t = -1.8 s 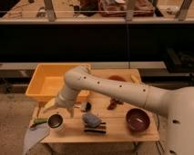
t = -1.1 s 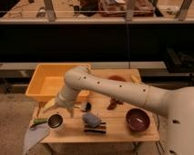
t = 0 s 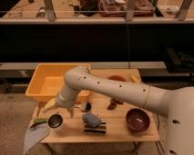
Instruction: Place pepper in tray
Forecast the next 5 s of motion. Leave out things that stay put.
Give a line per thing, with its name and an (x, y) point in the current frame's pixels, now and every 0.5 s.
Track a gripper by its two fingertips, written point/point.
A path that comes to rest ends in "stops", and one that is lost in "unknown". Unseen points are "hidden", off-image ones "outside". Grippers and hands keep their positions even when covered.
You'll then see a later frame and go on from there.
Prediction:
robot's right gripper: (68, 116)/(44, 113) (68, 115)/(44, 112) (66, 100)/(42, 104) (63, 91)/(40, 99) (53, 93)/(33, 109) (40, 97)/(26, 116) (38, 98)/(26, 118) (33, 106)/(21, 127) (40, 111)/(27, 130) (43, 112)/(30, 130) (42, 113)/(32, 126)

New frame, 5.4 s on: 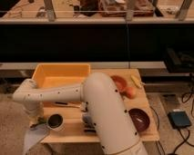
green chili pepper: (45, 120) (45, 120) (45, 120) (45, 119) (47, 115) (51, 102) (55, 88) (64, 82) (64, 80) stops
robot's right gripper: (41, 115)/(35, 123) (41, 115)/(34, 124) (41, 116)/(34, 124) (38, 118)/(37, 119) (37, 113)/(36, 114) (37, 97)/(36, 98) (46, 83)/(45, 83) (55, 75)/(54, 76) (56, 74)/(55, 74) (58, 73)/(53, 76) (62, 69)/(49, 80)

